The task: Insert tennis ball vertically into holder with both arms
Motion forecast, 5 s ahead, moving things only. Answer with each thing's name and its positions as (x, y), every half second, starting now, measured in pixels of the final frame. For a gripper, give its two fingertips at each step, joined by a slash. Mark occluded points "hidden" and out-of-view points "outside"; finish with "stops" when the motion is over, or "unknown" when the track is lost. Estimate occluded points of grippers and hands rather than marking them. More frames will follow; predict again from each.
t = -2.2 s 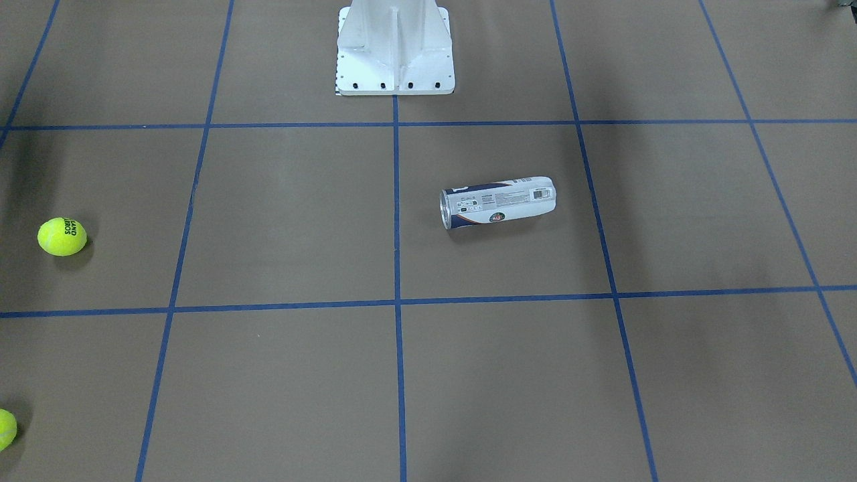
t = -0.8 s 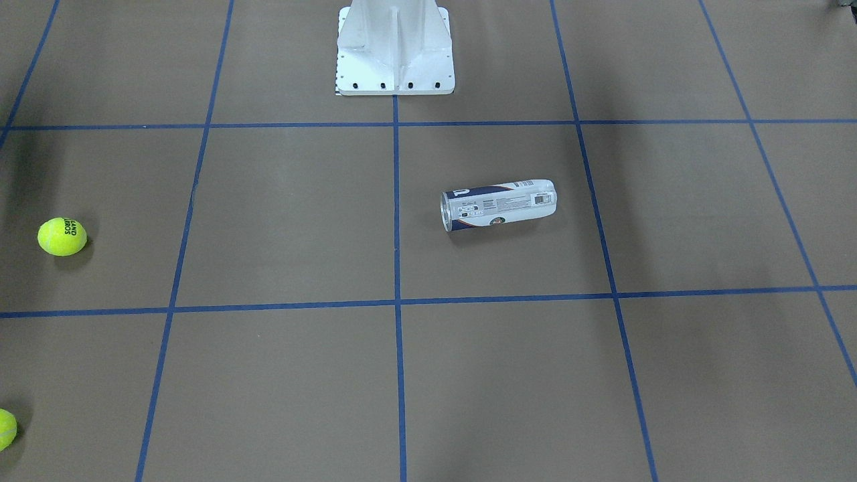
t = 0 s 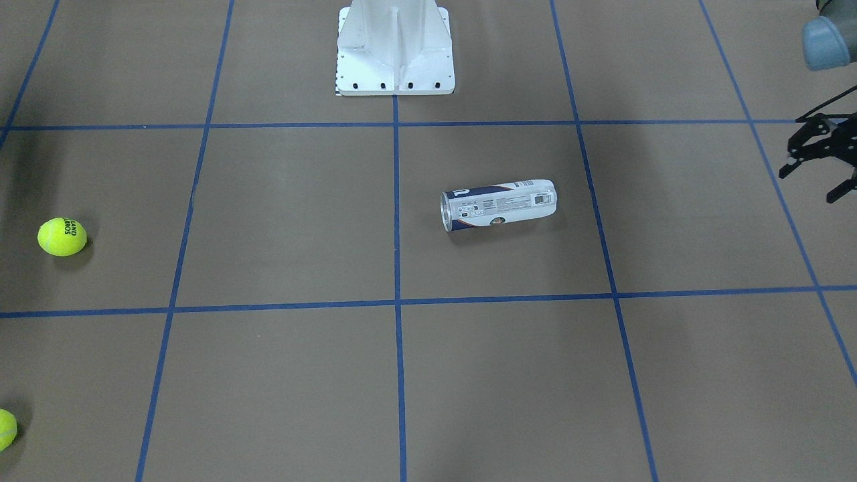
robot's left gripper: (821, 199)/(779, 176) (672, 225)/(637, 187) (570, 224)/(544, 182) (505, 216)/(482, 176) (457, 204)/(444, 167) (449, 212)/(438, 175) (446, 222)/(435, 186) (445, 231)/(435, 196) (447, 234)/(436, 199) stops

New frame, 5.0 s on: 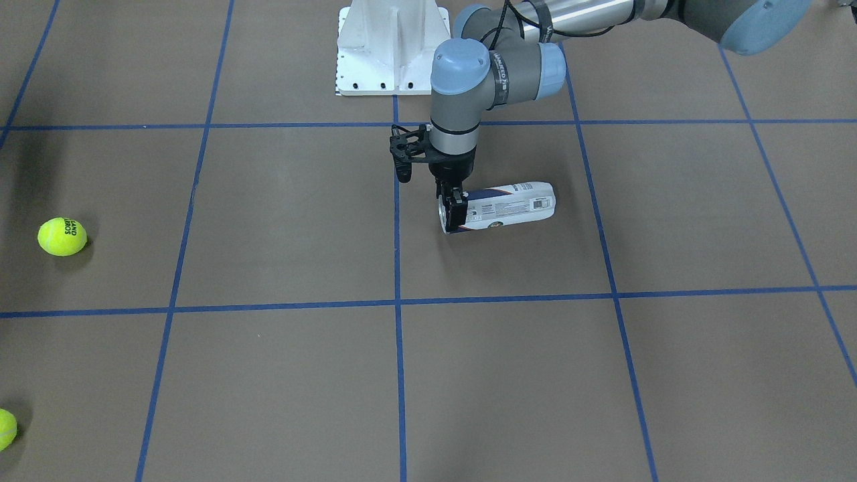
white tennis ball can: (497, 208) (494, 209) (474, 210) (444, 211) (414, 211) (394, 206) (386, 196) (382, 191) (383, 190) (385, 189) (390, 188)
robot's left gripper: (447, 234)/(438, 203) (448, 234)/(438, 205) (429, 237)/(416, 209) (404, 235)/(378, 204) (407, 221)/(369, 188) (402, 203)/(363, 171) (397, 196)/(359, 164) (401, 191)/(363, 158) (403, 191)/(364, 158) (404, 191)/(365, 157) (411, 193)/(372, 160)
robot's right gripper: outside outside outside outside outside outside (41, 208)/outside (62, 213)/(8, 228) (80, 228)/(30, 244) (91, 230)/(43, 246) (92, 232)/(57, 244)

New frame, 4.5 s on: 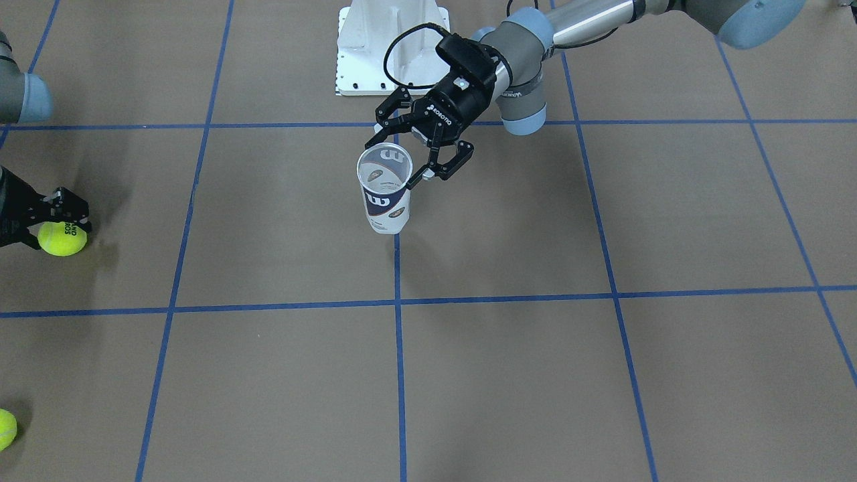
yellow tennis ball: (62, 237) (67, 233) (85, 229) (111, 222) (146, 205) (185, 191) (223, 177) (249, 168) (268, 161) (293, 155) (318, 150)
robot's left gripper: (404, 191)/(365, 157) (411, 193)/(372, 160) (407, 186)/(369, 154) (412, 179)/(373, 149) (413, 175)/(374, 146) (408, 182)/(370, 154) (406, 183)/(368, 155) (405, 181)/(367, 154) (397, 175)/(361, 149) stops
robot's right gripper: (91, 230)/(43, 246) (92, 232)/(57, 244) (101, 225)/(64, 238) (138, 219)/(98, 231) (193, 198)/(153, 209) (248, 181)/(208, 190) (264, 171)/(225, 180) (273, 167)/(233, 177) (296, 160)/(256, 170) (317, 156)/(277, 166) (341, 152)/(301, 162)

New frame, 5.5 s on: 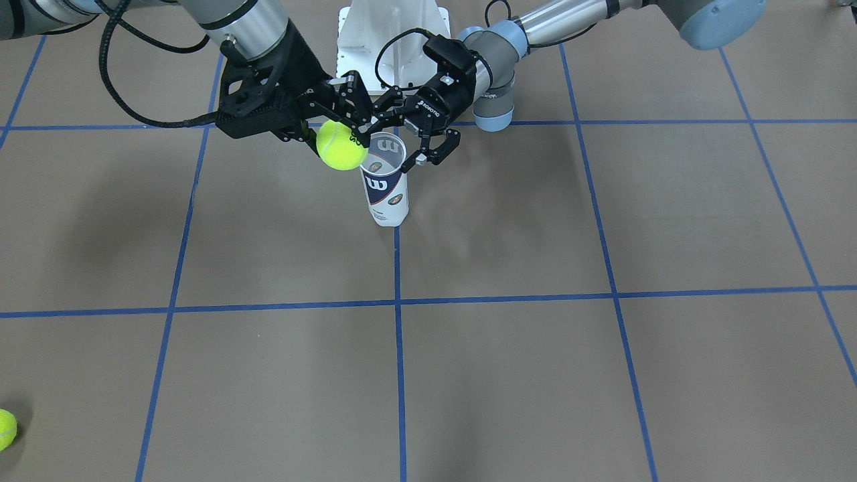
yellow tennis ball: (341, 145) (351, 140) (361, 135) (370, 130) (370, 125) (375, 146) (381, 172) (387, 198) hidden hidden hidden
robot's right gripper: (367, 146)/(327, 155) (385, 145)/(345, 153) (393, 138)/(355, 146) (394, 127)/(356, 135) (394, 126)/(356, 133) (398, 125)/(354, 133) (398, 125)/(353, 133) (383, 136)/(339, 143) (355, 154)/(309, 158) (258, 216)/(210, 218) (86, 345)/(34, 343)

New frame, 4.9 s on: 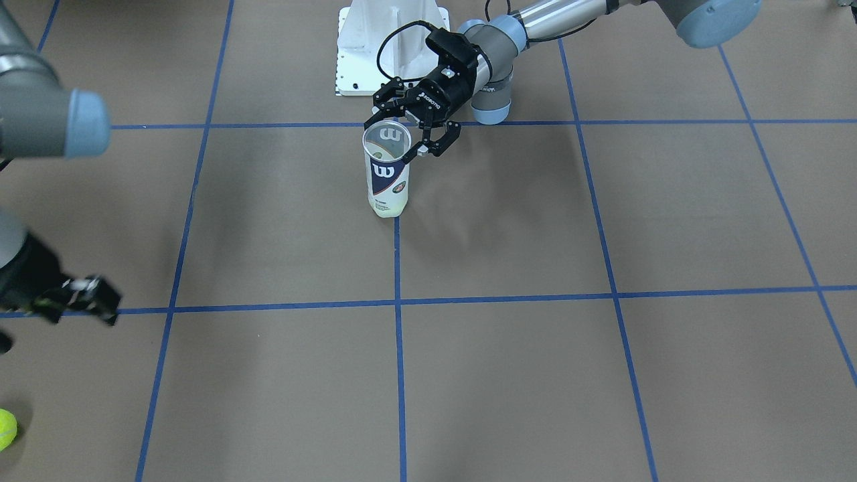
yellow tennis ball: (1, 430) (1, 430) (1, 430) (1, 430) (1, 430) (13, 415) (62, 356) (165, 256) (296, 144) (350, 122) (367, 119)
robot's right gripper: (119, 318)/(67, 316) (29, 405)/outside outside (4, 434)/outside (13, 430)/outside (11, 430)/outside (48, 391)/(5, 389) (200, 231)/(163, 227) (318, 136)/(284, 134) (377, 114)/(342, 114) (385, 115)/(351, 115)

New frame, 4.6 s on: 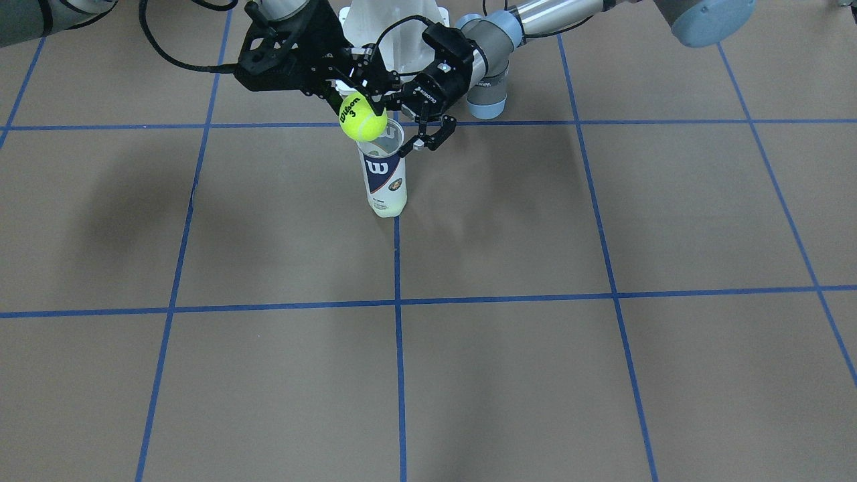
yellow tennis ball: (363, 116) (368, 119) (372, 122) (378, 141) (384, 164) stops
robot's left gripper: (394, 156)/(357, 126) (396, 159)/(359, 130) (397, 160)/(361, 133) (398, 160)/(362, 132) (398, 160)/(362, 132) (399, 160)/(362, 132) (407, 155)/(364, 123) (474, 132)/(426, 99) (560, 147)/(500, 122) (598, 198)/(532, 192) (629, 243)/(565, 244)
robot's right gripper: (381, 113)/(346, 114) (387, 116)/(352, 116) (393, 120)/(358, 120) (401, 123)/(366, 123) (407, 121)/(356, 121) (402, 121)/(350, 120) (376, 132)/(325, 130) (347, 153)/(296, 148) (260, 198)/(206, 193) (172, 245)/(111, 240) (120, 269)/(55, 265)

